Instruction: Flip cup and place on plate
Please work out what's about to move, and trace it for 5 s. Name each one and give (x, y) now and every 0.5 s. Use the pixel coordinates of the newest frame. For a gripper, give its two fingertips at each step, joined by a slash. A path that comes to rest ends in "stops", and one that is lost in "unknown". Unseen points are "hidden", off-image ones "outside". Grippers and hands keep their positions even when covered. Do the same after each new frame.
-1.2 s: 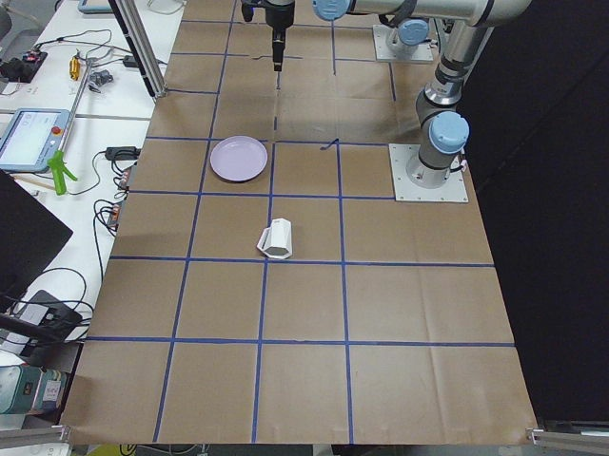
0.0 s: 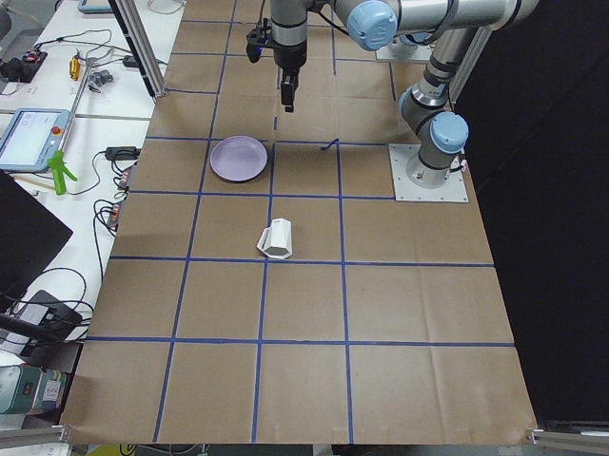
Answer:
white faceted cup: (276, 238) (276, 238) (276, 238) hidden hidden hidden (276, 238) hidden hidden (245, 174) (242, 167)
robot gripper: (289, 112)/(285, 105) (290, 163)/(287, 154) (291, 213)/(289, 203) (286, 237)/(284, 226) (279, 256)/(277, 244) (275, 265)/(273, 253) (274, 254)/(273, 247) (272, 251)/(271, 245) (260, 222)/(258, 216) (246, 187)/(243, 183) (241, 167)/(238, 163)

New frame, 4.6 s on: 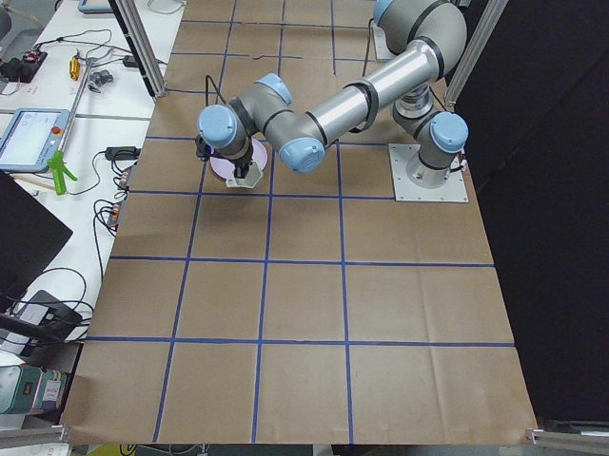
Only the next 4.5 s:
white faceted cup: (245, 174) (241, 165) (237, 155) (234, 147) (238, 147) stops
robot gripper: (242, 178)/(239, 174) (241, 163)/(238, 159) (240, 148)/(236, 144) (239, 135)/(235, 131) (239, 137)/(234, 131) (243, 127)/(238, 120) (255, 96)/(250, 87) (266, 71)/(261, 62) (272, 71)/(268, 62) (275, 71)/(272, 62)

